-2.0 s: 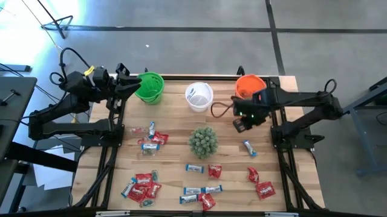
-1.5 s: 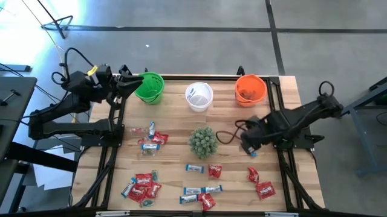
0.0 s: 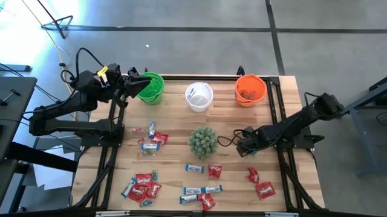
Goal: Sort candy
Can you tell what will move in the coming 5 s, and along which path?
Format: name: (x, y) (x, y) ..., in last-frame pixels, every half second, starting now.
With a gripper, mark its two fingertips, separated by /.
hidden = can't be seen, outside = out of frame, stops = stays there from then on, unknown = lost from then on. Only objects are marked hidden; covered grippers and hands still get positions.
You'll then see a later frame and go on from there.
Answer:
blue and white candy bar: (250, 148) (250, 148) (249, 146) (232, 126) (215, 106) (199, 86) (197, 95) (197, 100) stops
robot's left gripper: (151, 79)/(150, 81) (151, 79)/(150, 81) (151, 79)/(150, 81) (151, 79)/(150, 81) (150, 81)/(149, 84) (142, 80)/(141, 84) (142, 81)/(141, 84) (144, 82)/(143, 85) (144, 80)/(143, 83) (147, 77)/(146, 79) (151, 76)/(150, 79)
robot's right gripper: (247, 148)/(252, 146) (248, 148)/(248, 148) (246, 146)/(247, 146) (229, 119)/(229, 118) (208, 88)/(209, 88) (198, 88)/(199, 87) (194, 87)/(199, 84) (203, 109)/(208, 105) (208, 131)/(212, 126) stops

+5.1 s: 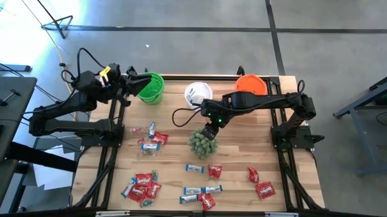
robot's left gripper: (152, 77)/(151, 79) (152, 76)/(151, 79) (152, 76)/(151, 79) (152, 78)/(151, 80) (153, 84)/(151, 87) (153, 85)/(151, 87) (153, 96)/(150, 99) (151, 105)/(148, 108) (150, 108)/(147, 111) stops
robot's right gripper: (207, 132)/(211, 127) (207, 132)/(211, 127) (207, 132)/(211, 127) (207, 131)/(210, 126) (204, 141)/(208, 137) (204, 165)/(206, 159) (188, 175)/(191, 170) (190, 179)/(193, 174) (188, 175)/(192, 170) (199, 170)/(201, 164) (197, 179)/(198, 172)

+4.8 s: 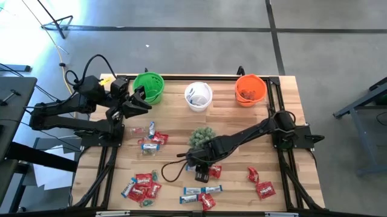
blue and white candy bar: (212, 189) hidden hidden hidden hidden hidden hidden hidden (198, 92) hidden hidden
robot's left gripper: (151, 109)/(148, 111) (152, 111)/(149, 113) (151, 117)/(148, 119) (150, 119)/(147, 121) (150, 119)/(147, 121) (150, 119)/(147, 121) (150, 118)/(147, 121) (155, 104)/(154, 107) (156, 95)/(155, 98) (154, 94)/(153, 97) (149, 100)/(148, 103)
robot's right gripper: (198, 171)/(199, 165) (206, 187)/(207, 180) (213, 195)/(214, 187) (213, 191)/(214, 185) (215, 192)/(215, 190) (218, 176)/(218, 175) (198, 129)/(198, 128) (195, 92)/(196, 91) (200, 86)/(202, 82) (203, 109)/(205, 104) (190, 146)/(193, 141)

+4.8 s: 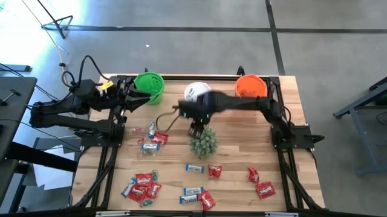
blue and white candy bar: (193, 190) (193, 190) hidden hidden hidden hidden (195, 189) (195, 184) hidden hidden (199, 94)
robot's left gripper: (150, 96)/(150, 99) (148, 108)/(146, 111) (146, 116)/(143, 118) (144, 120)/(142, 123) (145, 120)/(142, 123) (145, 120)/(143, 123) (145, 120)/(143, 123) (145, 120)/(143, 123) (147, 115)/(145, 118) (149, 102)/(148, 104) (145, 94)/(143, 97)
robot's right gripper: (196, 129)/(199, 124) (191, 164)/(195, 158) (195, 186)/(197, 179) (195, 191)/(196, 184) (193, 194)/(193, 188) (191, 193)/(191, 188) (196, 189)/(196, 188) (189, 176)/(189, 176) (183, 130)/(183, 129) (195, 92)/(195, 92) (199, 89)/(199, 88)

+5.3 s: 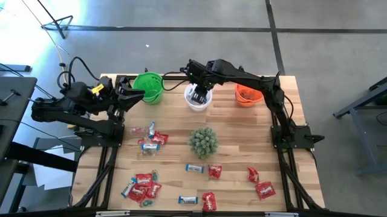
robot's left gripper: (145, 92)/(144, 95) (144, 93)/(143, 96) (147, 101)/(146, 104) (152, 120)/(150, 123) (149, 126)/(146, 129) (150, 124)/(147, 127) (151, 124)/(148, 126) (150, 131)/(148, 133) (152, 133)/(150, 136) stops
robot's right gripper: (199, 91)/(201, 87) (197, 108)/(199, 104) (189, 140)/(191, 134) (190, 174)/(193, 168) (193, 194)/(195, 188) (190, 204)/(191, 199) (187, 207)/(187, 201) (183, 196)/(184, 190) (183, 199)/(184, 193) (184, 196)/(185, 190) (187, 194)/(187, 188)

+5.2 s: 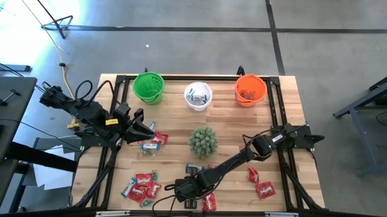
robot's left gripper: (153, 134)/(151, 137) (153, 134)/(151, 137) (152, 137)/(149, 140) (154, 129)/(152, 132) (153, 107)/(153, 110) (154, 99)/(154, 102) (148, 95)/(147, 99) (151, 110)/(150, 114) (148, 125)/(146, 128) (146, 129)/(144, 132) (148, 130)/(145, 133)
robot's right gripper: (188, 192)/(188, 188) (187, 182)/(187, 181) (179, 162)/(179, 161) (183, 121)/(184, 120) (197, 88)/(197, 87) (199, 90)/(199, 89) (200, 98)/(202, 94) (195, 127)/(197, 122) (199, 162)/(202, 156) (202, 176)/(204, 171) (202, 173)/(203, 167)

